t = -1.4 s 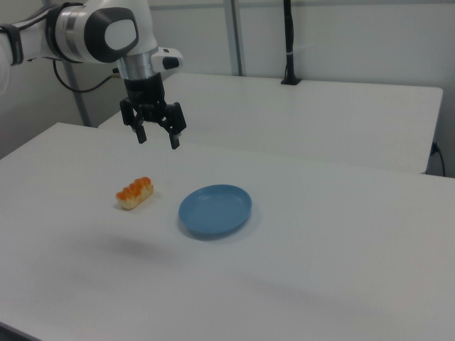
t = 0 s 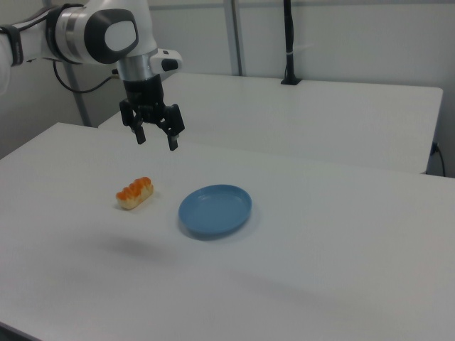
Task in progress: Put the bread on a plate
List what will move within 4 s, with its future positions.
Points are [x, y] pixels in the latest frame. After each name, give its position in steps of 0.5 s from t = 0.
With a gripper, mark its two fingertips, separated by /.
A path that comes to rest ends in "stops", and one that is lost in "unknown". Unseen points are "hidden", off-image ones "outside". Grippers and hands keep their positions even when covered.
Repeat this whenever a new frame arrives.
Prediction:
orange-topped bread roll: [135, 193] [135, 193] [135, 193] [146, 189] [161, 183] [179, 189] [198, 202] [214, 212] [214, 212]
gripper: [175, 149]/[145, 144] [156, 153]/[130, 147] [142, 178]/[121, 171] [145, 198]/[128, 193] [148, 191]/[142, 190] [215, 193]/[206, 192] [227, 201]/[203, 200] [204, 172]/[180, 169] [184, 140]/[156, 134]

